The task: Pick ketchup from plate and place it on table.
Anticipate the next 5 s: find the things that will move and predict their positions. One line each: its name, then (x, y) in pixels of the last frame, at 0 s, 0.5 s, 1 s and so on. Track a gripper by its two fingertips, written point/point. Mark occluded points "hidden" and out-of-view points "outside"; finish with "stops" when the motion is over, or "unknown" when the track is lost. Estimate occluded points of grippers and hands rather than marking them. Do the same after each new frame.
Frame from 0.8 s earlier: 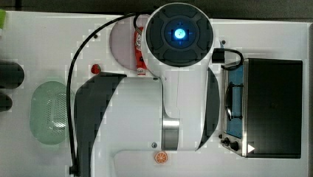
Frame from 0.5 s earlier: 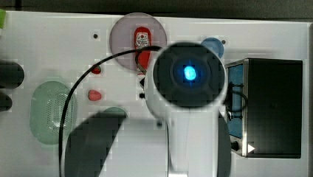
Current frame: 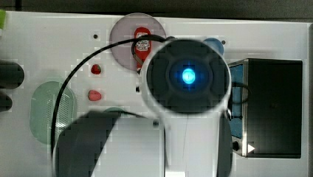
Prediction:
red ketchup bottle: (142, 50) (142, 50) hidden hidden hidden hidden hidden hidden (143, 51) hidden (186, 70)
gripper: (177, 107)/(152, 81) (169, 86)/(146, 69) (160, 74)/(137, 66) (159, 63)/(137, 59) (158, 56)/(137, 54) (155, 53)/(135, 51) (152, 52)/(136, 50) (150, 50)/(137, 49) (153, 52)/(139, 51) (161, 42)/(142, 37) (189, 61)/(170, 52)

